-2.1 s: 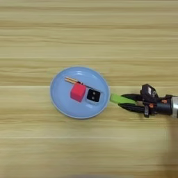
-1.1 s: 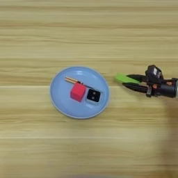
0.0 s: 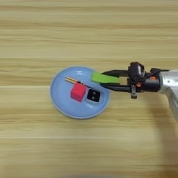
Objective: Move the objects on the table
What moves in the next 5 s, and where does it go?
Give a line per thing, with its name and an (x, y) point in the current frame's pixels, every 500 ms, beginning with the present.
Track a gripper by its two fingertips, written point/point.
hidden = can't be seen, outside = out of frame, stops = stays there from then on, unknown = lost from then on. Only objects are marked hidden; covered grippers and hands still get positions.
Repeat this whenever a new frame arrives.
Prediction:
green rectangular block: (105, 79) (99, 92) (94, 101) (88, 106) (84, 106) (83, 107) stops
black robot gripper: (101, 74)/(100, 84) (95, 86)/(94, 97) (91, 95)/(89, 106) (86, 100)/(84, 111) (82, 95)/(80, 109) (81, 84)/(80, 105) (83, 76)/(80, 100) (85, 71)/(81, 95) (87, 66)/(81, 91) (84, 72)/(78, 96) (82, 75)/(75, 99)

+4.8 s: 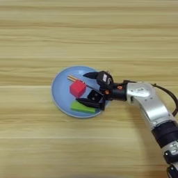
red cube: (78, 89) (78, 89) (78, 89) (78, 89) (78, 83) (79, 74) (84, 66) (96, 63) (108, 60) (109, 62) (110, 64)
black robot gripper: (83, 75)/(76, 99) (81, 75)/(73, 99) (80, 77)/(72, 100) (79, 80)/(72, 99) (79, 76)/(74, 91) (81, 66)/(76, 80) (87, 60)/(81, 71) (100, 57)/(93, 67) (112, 55)/(105, 63) (113, 57)/(106, 65) (114, 59)/(107, 67)

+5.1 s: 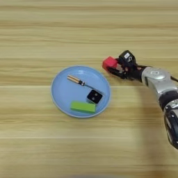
black robot gripper: (114, 60)/(107, 68) (115, 55)/(103, 68) (114, 45)/(99, 60) (106, 42)/(92, 59) (94, 46)/(83, 67) (86, 61)/(77, 83) (80, 71)/(72, 90) (77, 75)/(72, 88) (75, 78)/(73, 85) (77, 76)/(75, 81) (77, 76)/(75, 81)

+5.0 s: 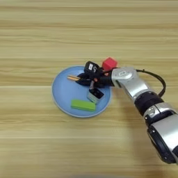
orange-handled screwdriver: (86, 82) (92, 68) (113, 54) (137, 53) (143, 63) (144, 70) (143, 74) (142, 75) hidden hidden hidden
black robot gripper: (77, 76)/(75, 81) (83, 62)/(81, 67) (105, 46)/(102, 51) (129, 45)/(126, 49) (136, 54)/(132, 58) (137, 62)/(133, 66) (135, 64)/(131, 68) (135, 54)/(125, 63) (126, 52)/(115, 66) (110, 56)/(103, 75) (95, 60)/(90, 84)

